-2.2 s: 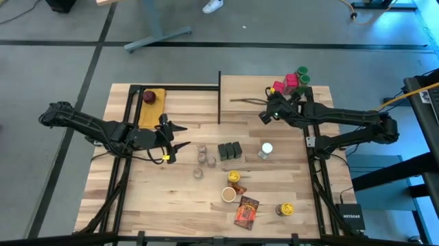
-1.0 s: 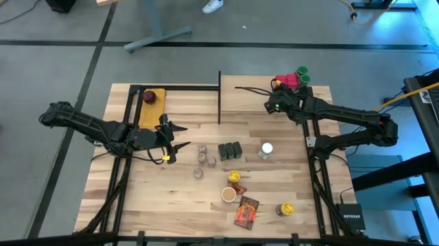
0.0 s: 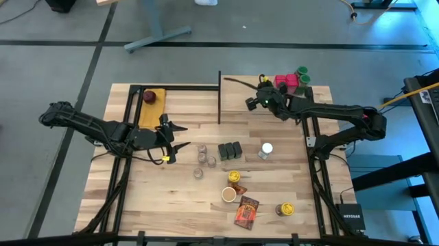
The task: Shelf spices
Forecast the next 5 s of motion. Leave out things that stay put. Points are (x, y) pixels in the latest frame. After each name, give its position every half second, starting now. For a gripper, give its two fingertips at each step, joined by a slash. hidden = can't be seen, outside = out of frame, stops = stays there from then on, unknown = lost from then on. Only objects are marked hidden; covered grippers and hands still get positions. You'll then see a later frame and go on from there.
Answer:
robot's right gripper: (258, 88)/(258, 88) (266, 85)/(266, 84) (270, 84)/(270, 84) (268, 84)/(269, 84) (272, 81)/(272, 81) (268, 81)/(268, 81) (242, 126)/(242, 126) (230, 158)/(231, 155) (236, 164)/(239, 150) (240, 191)/(241, 175) (241, 190)/(243, 174)

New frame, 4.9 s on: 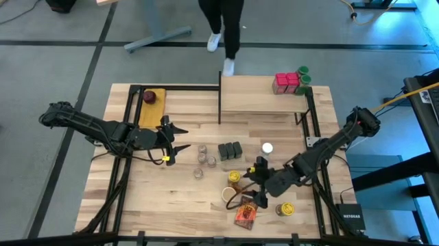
small clear spice jar: (202, 150) (202, 150) (202, 150) (202, 150) (202, 150) (202, 149) (201, 148) (201, 148) (201, 148) (202, 146) (205, 138)
robot's left gripper: (189, 132)/(191, 145) (188, 132)/(191, 145) (196, 128)/(199, 139) (201, 133)/(203, 143) (204, 138)/(205, 148) (203, 143)/(204, 152) (202, 141)/(204, 151) (204, 141)/(205, 151) (203, 142)/(204, 151) (204, 143)/(205, 149) (209, 135)/(209, 142)
robot's right gripper: (242, 193)/(243, 177) (233, 173)/(239, 158) (231, 169)/(239, 155) (232, 170)/(239, 156) (232, 170)/(239, 155) (232, 170)/(239, 155) (232, 170)/(239, 155) (232, 170)/(240, 155) (232, 171)/(239, 157) stops

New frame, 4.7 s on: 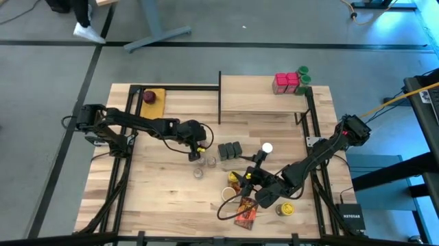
small clear spice jar: (202, 146) (207, 133) (216, 95) hidden (228, 76) stops
robot's left gripper: (206, 141)/(206, 148) (212, 129)/(212, 136) (220, 90)/(222, 98) (230, 76)/(233, 83) (225, 76)/(227, 82) (223, 74)/(226, 81) (222, 73)/(225, 80) (220, 70)/(224, 79) (198, 82)/(200, 92) (183, 111)/(185, 120) (181, 110)/(183, 119)
robot's right gripper: (232, 171)/(239, 157) (231, 174)/(238, 159) (231, 174)/(238, 158) (231, 174)/(238, 159) (231, 175)/(237, 159) (231, 175)/(237, 159) (231, 175)/(237, 159) (231, 175)/(237, 159) (229, 174)/(236, 159) (227, 108)/(237, 95) (226, 76)/(236, 67)

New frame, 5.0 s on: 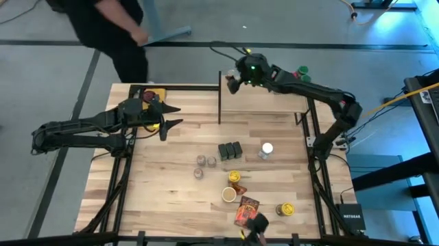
robot's right gripper: (226, 76)/(236, 67) (225, 76)/(235, 68) (225, 77)/(232, 72) (225, 76)/(231, 72) (223, 76)/(229, 73) (221, 76)/(228, 72) (221, 76)/(227, 72) (218, 77)/(225, 74) (217, 78)/(225, 73) (218, 74)/(227, 69) (221, 73)/(230, 65)

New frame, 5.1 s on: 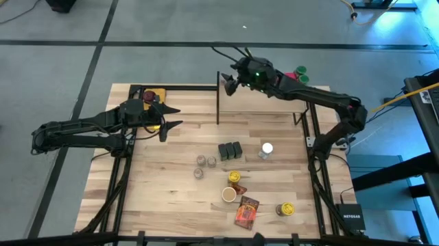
small clear spice jar: (211, 162) (211, 162) (211, 162) (211, 162) (211, 162) (211, 162) hidden hidden hidden hidden (226, 90)
robot's right gripper: (222, 74)/(231, 66) (219, 117)/(223, 104) (226, 169)/(227, 155) (207, 167)/(208, 154) (210, 166)/(210, 154) (210, 162)/(211, 155) (210, 159)/(211, 152) (215, 135)/(217, 128) (228, 91)/(232, 86) (223, 89)/(227, 85) (223, 88)/(227, 84)

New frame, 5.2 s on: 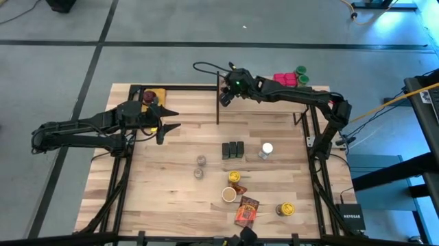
robot's right gripper: (222, 87)/(227, 83) (220, 88)/(228, 81) (230, 98)/(235, 91) (224, 96)/(229, 90) (222, 94)/(227, 89) (224, 95)/(228, 90) (217, 126)/(219, 119) (201, 158)/(202, 144) (197, 164)/(197, 151) (199, 163)/(199, 153) (199, 162)/(199, 155)

